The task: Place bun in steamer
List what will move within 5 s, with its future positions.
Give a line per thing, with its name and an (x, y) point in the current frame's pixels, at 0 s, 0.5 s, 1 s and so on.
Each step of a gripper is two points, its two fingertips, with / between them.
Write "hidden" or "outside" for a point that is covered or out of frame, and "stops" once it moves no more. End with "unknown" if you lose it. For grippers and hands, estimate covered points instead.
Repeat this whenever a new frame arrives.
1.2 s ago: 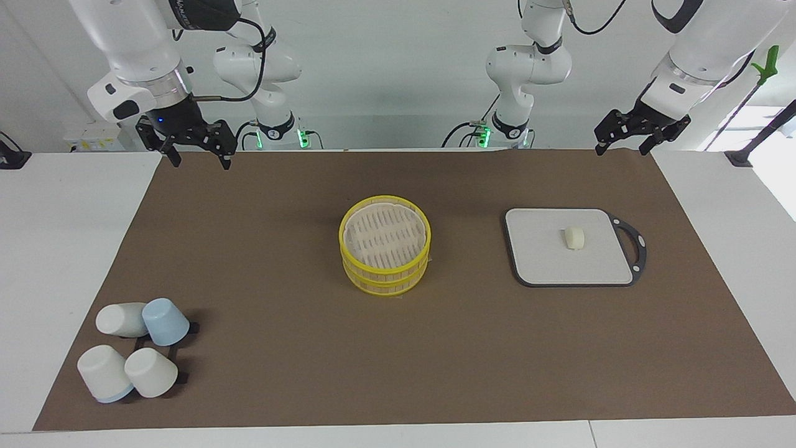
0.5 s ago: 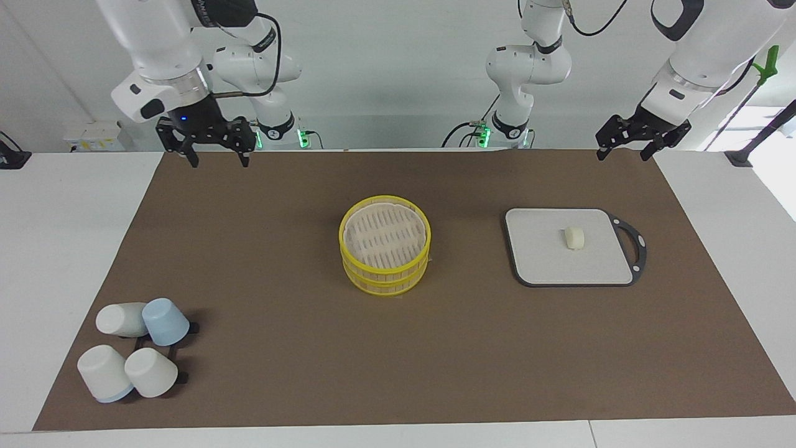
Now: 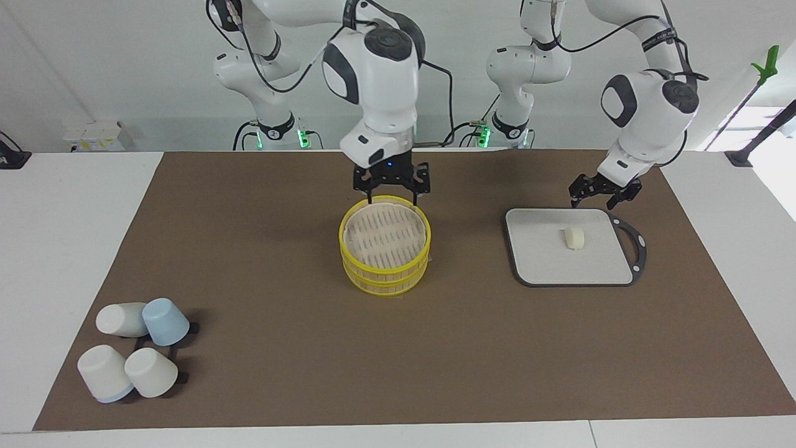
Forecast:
yellow-rimmed steamer lid: (386, 238) (386, 238) (386, 238) (385, 238) (337, 224) (248, 207) (187, 202) (190, 203) (259, 217) (341, 234) (377, 237)
small white bun: (575, 238) (575, 238) (575, 238) (576, 238) (562, 232) (491, 229) (404, 238) (389, 247) (387, 246) hidden hidden
robot's left gripper: (575, 206)/(608, 207) (560, 227)/(592, 229) (560, 235)/(588, 236) (570, 238)/(576, 238) (573, 226)/(579, 226) (486, 228)/(492, 227) (386, 238)/(393, 237) (378, 249)/(394, 245) (412, 227)/(445, 216) (570, 173)/(605, 168) (596, 160)/(633, 157)
robot's right gripper: (371, 202)/(411, 204) (397, 219)/(434, 223) (404, 227)/(438, 230) (416, 233)/(431, 234) (414, 227)/(418, 227) (280, 196)/(284, 196) (238, 195)/(243, 194) (243, 192)/(247, 192) (296, 211)/(300, 210) (403, 227)/(406, 227) (418, 236)/(421, 236)

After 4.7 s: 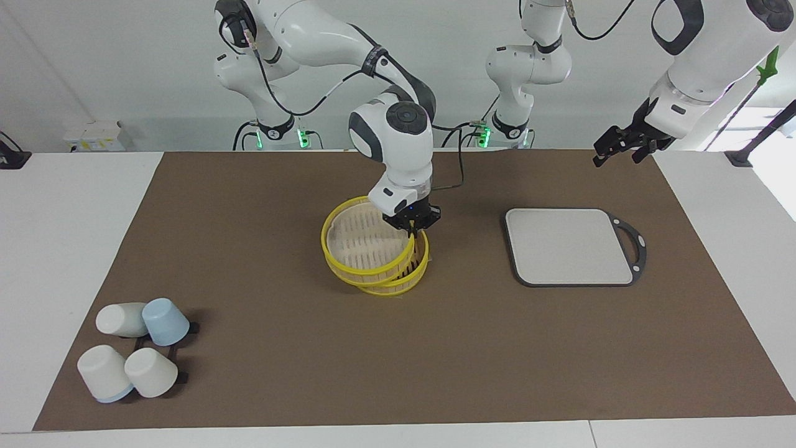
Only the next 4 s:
yellow-rimmed steamer lid: (368, 240) (384, 235) stops
robot's left gripper: (598, 164)/(634, 160) (596, 155)/(634, 152) (600, 157)/(640, 156) (603, 158)/(643, 157) (605, 160)/(645, 158) stops
robot's right gripper: (410, 237)/(414, 237) (426, 235)/(430, 235) (426, 238)/(430, 238) (426, 242)/(430, 242) (417, 244)/(439, 244) (326, 223)/(369, 226) (215, 153)/(261, 156) (184, 161)/(227, 165) (184, 162)/(228, 165)

